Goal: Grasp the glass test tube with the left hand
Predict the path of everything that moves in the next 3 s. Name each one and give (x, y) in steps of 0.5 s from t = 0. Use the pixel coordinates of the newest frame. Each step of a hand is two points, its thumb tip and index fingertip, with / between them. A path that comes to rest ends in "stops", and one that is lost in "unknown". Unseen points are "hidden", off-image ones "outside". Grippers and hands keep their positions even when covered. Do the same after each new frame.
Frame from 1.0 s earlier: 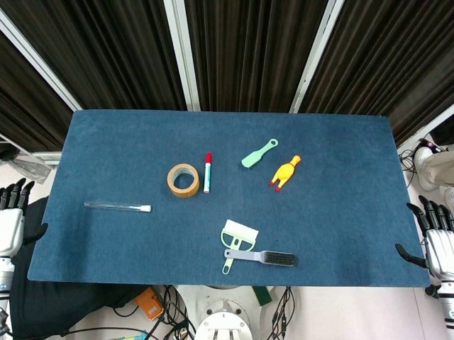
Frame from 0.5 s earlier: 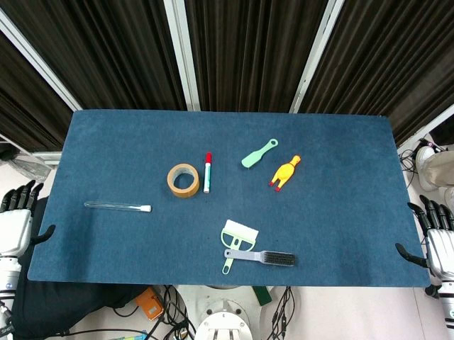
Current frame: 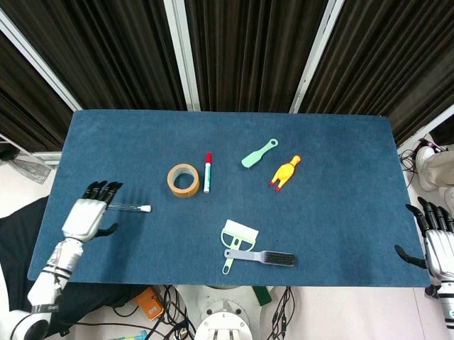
glass test tube with white stopper: (118, 207) (118, 207) (118, 207) (118, 208) (121, 211) (126, 210) (128, 191)
left robot hand: (116, 225)/(121, 184) (138, 215)/(145, 188) (124, 215)/(127, 197) (121, 216)/(121, 203) (125, 215)/(124, 208) (128, 215)/(128, 206) (128, 195)/(128, 186)

